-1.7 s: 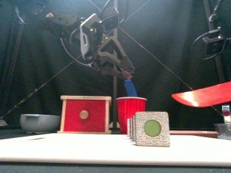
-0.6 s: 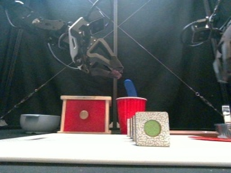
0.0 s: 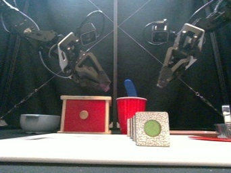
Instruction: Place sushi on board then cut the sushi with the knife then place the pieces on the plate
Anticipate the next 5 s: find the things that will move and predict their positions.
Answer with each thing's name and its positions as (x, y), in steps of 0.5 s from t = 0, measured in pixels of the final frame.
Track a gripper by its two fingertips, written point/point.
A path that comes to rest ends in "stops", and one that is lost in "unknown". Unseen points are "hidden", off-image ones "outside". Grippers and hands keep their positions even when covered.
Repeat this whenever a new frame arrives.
sushi piece with red centre: (136, 128) (136, 128) (136, 128) (150, 121) (172, 109) (171, 123) (172, 129) stops
robot's left gripper: (102, 83)/(102, 73) (97, 88)/(96, 80) (93, 92)/(92, 85) (93, 92)/(92, 85) (93, 92)/(93, 85) (93, 93)/(93, 86) (93, 93)/(93, 86) (93, 93)/(93, 86) (92, 94)/(91, 87) (91, 95)/(90, 89) (90, 96)/(90, 89)
robot's right gripper: (163, 72)/(161, 82) (138, 94)/(140, 101) (135, 111)/(137, 115) (145, 108)/(146, 111) (169, 99)/(171, 103) (166, 114)/(172, 117) (155, 90)/(158, 98) (147, 94)/(148, 103) (139, 105)/(141, 113) (142, 108)/(143, 115) (149, 115)/(149, 120)

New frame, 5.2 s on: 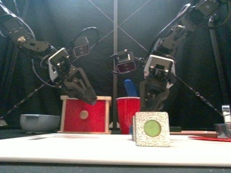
sushi piece with green centre: hidden hidden hidden hidden hidden hidden hidden hidden (180, 108) (195, 129) (197, 130)
robot's right gripper: (150, 116)/(150, 120) (148, 108)/(149, 112) (147, 105)/(149, 111) (149, 114)/(151, 118) (148, 113)/(149, 118) (147, 111)/(148, 117) (150, 119)/(150, 123) (155, 105)/(155, 110) (181, 101)/(182, 104) (188, 117)/(192, 118) (173, 88)/(172, 96)

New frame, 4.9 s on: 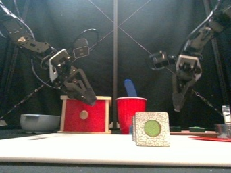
sushi piece with red centre: (145, 128) (145, 128) (145, 128) (150, 117) (162, 107) (177, 114) (183, 125) (184, 127) stops
sushi piece with green centre: (152, 129) (152, 129) (152, 129) (152, 129) (152, 129) (152, 129) (152, 129) (152, 129) (152, 129) (155, 127) (159, 125)
robot's left gripper: (90, 97)/(90, 90) (90, 97)/(90, 90) (89, 98)/(88, 91) (88, 98)/(88, 91) (88, 98)/(88, 92) (88, 98)/(88, 92) (88, 99)/(89, 92) (88, 98)/(89, 92) (87, 99)/(88, 93) stops
robot's right gripper: (177, 98)/(178, 104) (158, 77)/(155, 91) (149, 90)/(146, 104) (146, 109)/(145, 114) (167, 86)/(167, 92) (177, 102)/(181, 105) (181, 121)/(187, 121) (169, 92)/(171, 98) (167, 64)/(163, 82) (151, 74)/(148, 93) (145, 91)/(142, 108)

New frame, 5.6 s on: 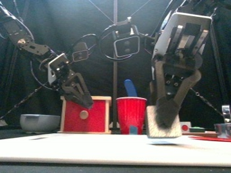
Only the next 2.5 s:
sushi piece with green centre: (164, 122) (186, 115) (203, 113) (204, 122) (205, 128) (205, 128)
robot's right gripper: (159, 106)/(156, 115) (182, 89)/(182, 94) (201, 108)/(204, 109) (202, 117)/(206, 118) (187, 97)/(191, 100) (178, 81)/(179, 89)

